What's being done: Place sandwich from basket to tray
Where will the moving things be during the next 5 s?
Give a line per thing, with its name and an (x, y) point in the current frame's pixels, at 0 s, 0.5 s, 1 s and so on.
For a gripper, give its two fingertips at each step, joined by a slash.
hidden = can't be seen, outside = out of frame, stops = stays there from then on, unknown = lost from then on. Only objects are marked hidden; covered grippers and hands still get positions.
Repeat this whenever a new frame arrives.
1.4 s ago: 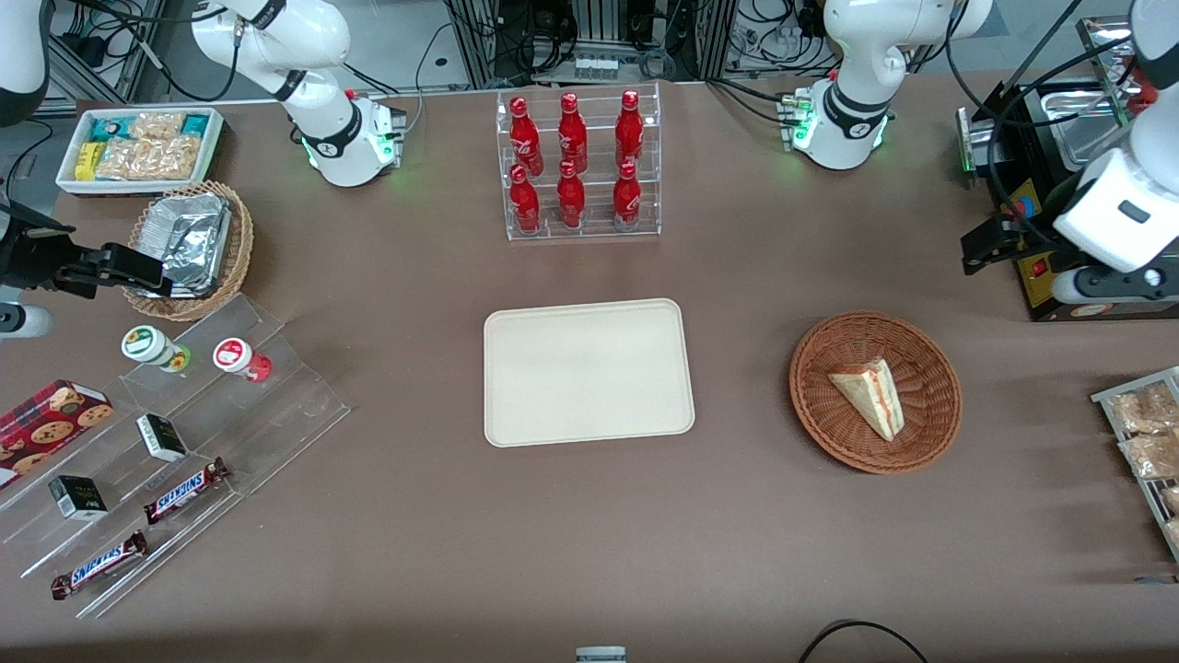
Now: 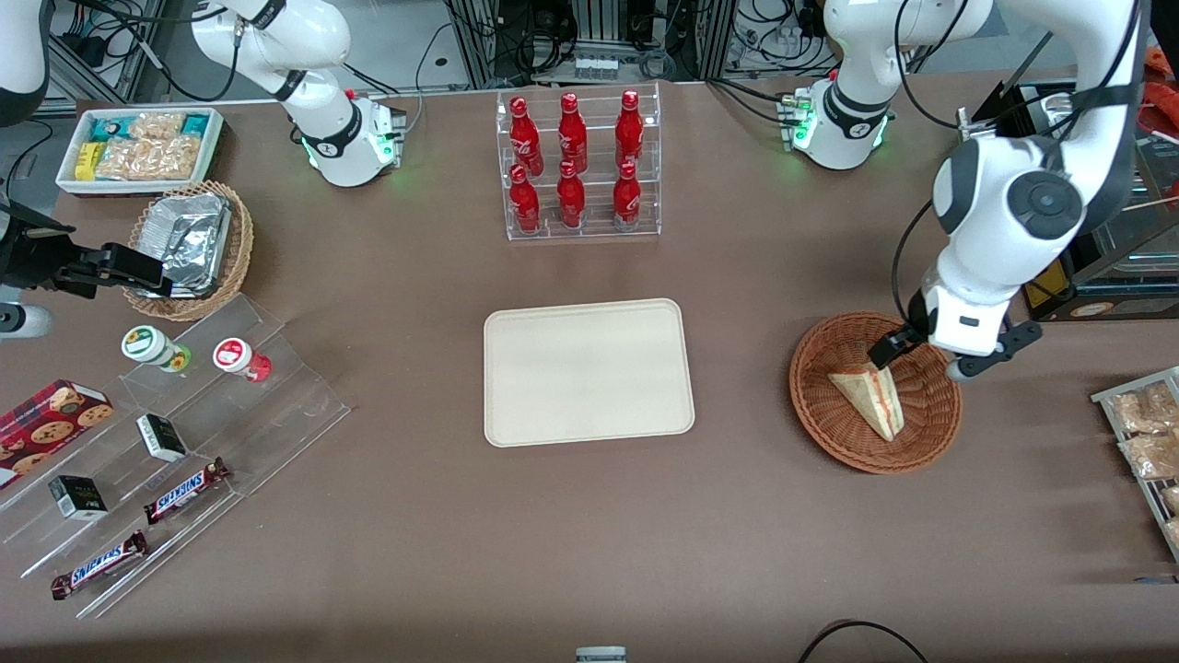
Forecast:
triangular sandwich: (871, 396) (871, 396) (871, 396) (878, 399) (839, 378) (735, 365) (626, 353) (594, 351) stops
right gripper: (877, 357)/(932, 355) (864, 373)/(918, 370) (852, 388)/(903, 384) (866, 387)/(903, 382) (825, 358)/(858, 356) (721, 349)/(752, 348) (613, 343)/(642, 342) (581, 342)/(609, 342) (580, 342)/(612, 342) (605, 323)/(656, 320) (708, 295)/(767, 294)

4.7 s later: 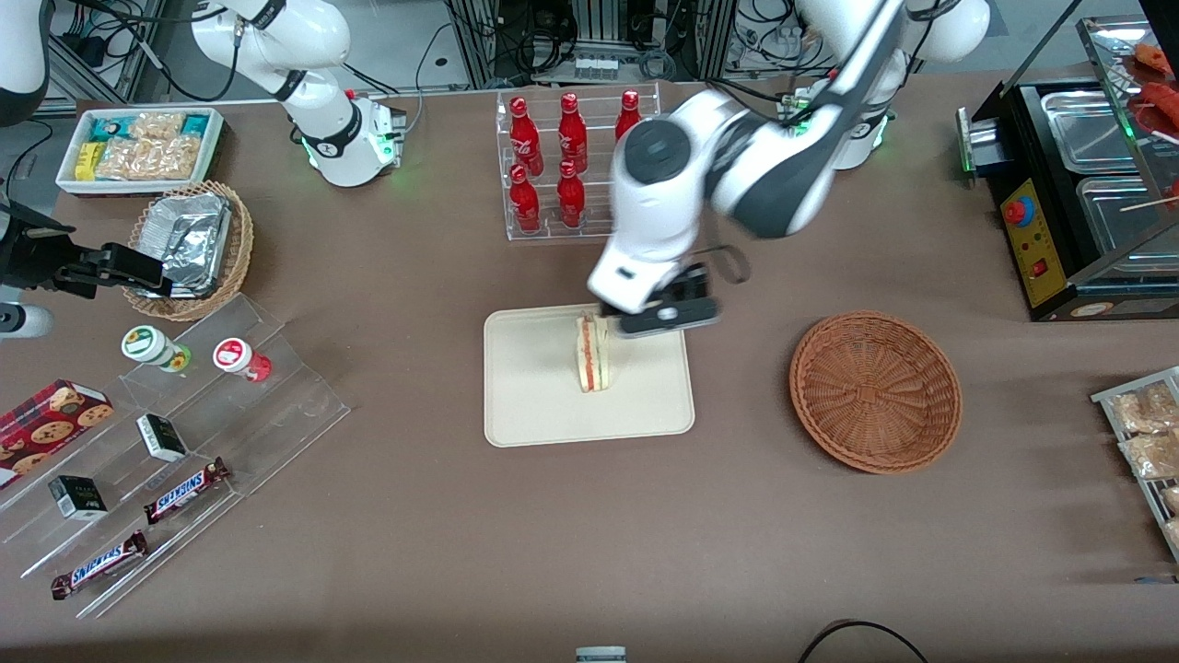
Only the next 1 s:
right gripper: (613, 317)/(670, 313) (756, 284)/(816, 284) (898, 250)/(961, 255)

